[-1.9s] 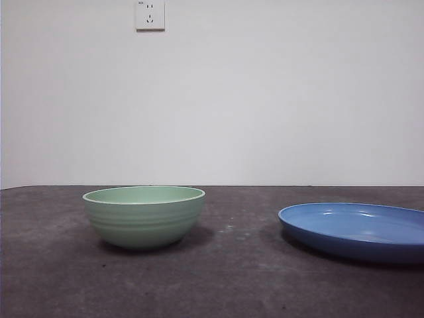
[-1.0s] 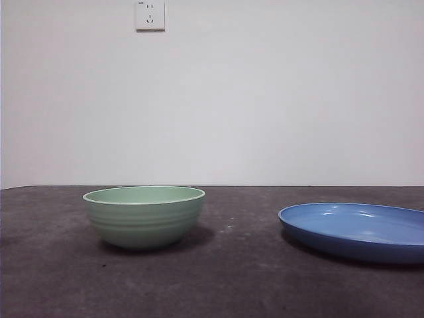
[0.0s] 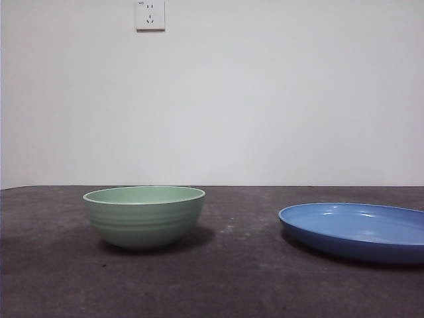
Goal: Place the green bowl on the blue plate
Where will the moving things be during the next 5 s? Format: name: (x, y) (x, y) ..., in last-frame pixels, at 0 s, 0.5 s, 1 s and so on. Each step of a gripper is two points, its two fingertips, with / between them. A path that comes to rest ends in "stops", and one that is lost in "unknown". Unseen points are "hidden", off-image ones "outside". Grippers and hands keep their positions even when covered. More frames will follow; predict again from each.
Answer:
green bowl: (144, 217) (144, 217) (144, 217) (144, 217) (144, 217) (144, 217) (141, 216) (165, 186) (225, 131) (294, 130) (345, 177)
left gripper: outside outside (41, 20)/(95, 4) (46, 135)/(105, 112) (67, 184)/(125, 176) (75, 210)/(120, 205) (92, 202)/(101, 205) (116, 170)/(124, 171) (172, 124)/(180, 122) (240, 129)/(247, 126) (288, 172)/(294, 170)

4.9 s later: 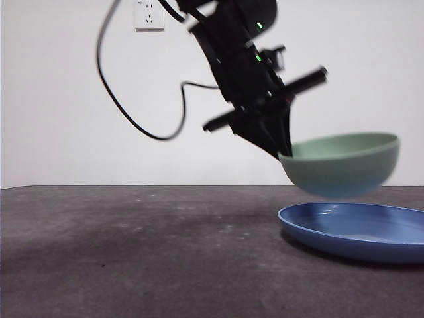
green bowl: (340, 165) (356, 205) (357, 208) (358, 211) (358, 211) (358, 211) (358, 211) (358, 211) (358, 211) (358, 211) (355, 209)
left gripper: (284, 162)/(290, 160) (296, 193)/(304, 193) (244, 103)/(263, 94) (189, 18)/(218, 1) (111, 6)/(140, 0) outside outside outside outside outside outside

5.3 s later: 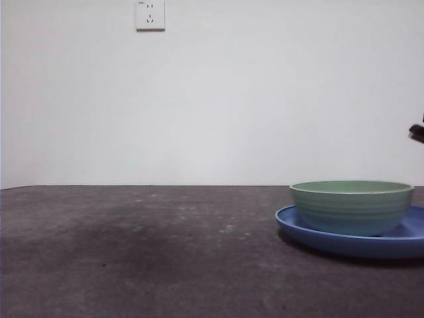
green bowl: (352, 208) (314, 159) (222, 161) (185, 205) (191, 207) stops
blue plate: (362, 229) (330, 180) (233, 183) (194, 226) (199, 227) stops
right gripper: outside (396, 174)/(405, 177) (301, 181)/(310, 182) (262, 216)/(275, 219) (265, 191)/(291, 203) (302, 103)/(328, 118) (364, 11)/(381, 35) (382, 0)/(398, 8) (382, 0)/(397, 2) outside outside

